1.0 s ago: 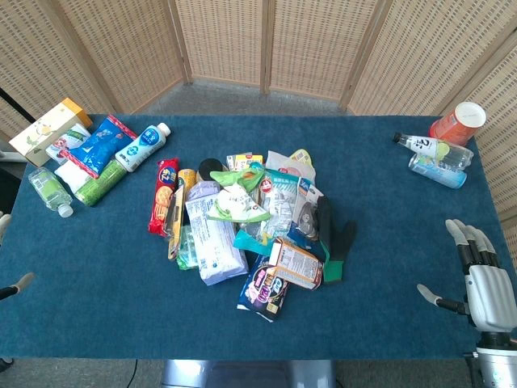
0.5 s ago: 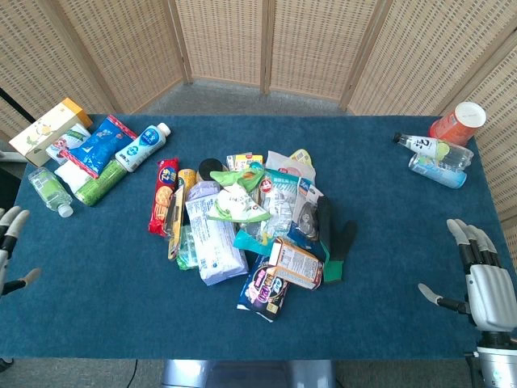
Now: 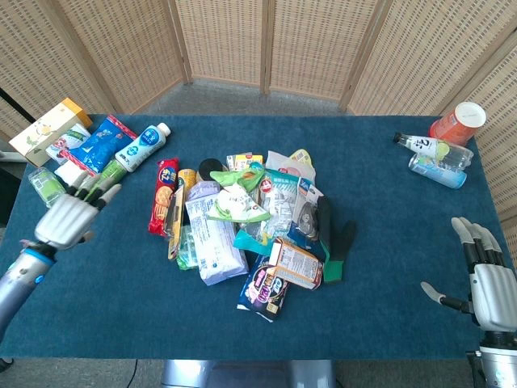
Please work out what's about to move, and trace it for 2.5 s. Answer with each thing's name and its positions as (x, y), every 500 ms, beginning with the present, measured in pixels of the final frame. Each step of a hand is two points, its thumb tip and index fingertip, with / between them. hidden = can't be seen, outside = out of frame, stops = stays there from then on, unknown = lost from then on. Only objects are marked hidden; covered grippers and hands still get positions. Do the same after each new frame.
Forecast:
red cookie packet: (163, 196) (163, 196) (163, 196) (163, 196) (159, 191) (149, 178)
left robot hand: (91, 234)/(120, 186) (136, 215)/(163, 183) (147, 209)/(175, 182) (153, 204)/(181, 183) (151, 197)/(177, 182) (142, 186)/(168, 173)
right robot hand: (422, 284)/(453, 218) (428, 282)/(463, 217) (433, 280)/(471, 215) stops

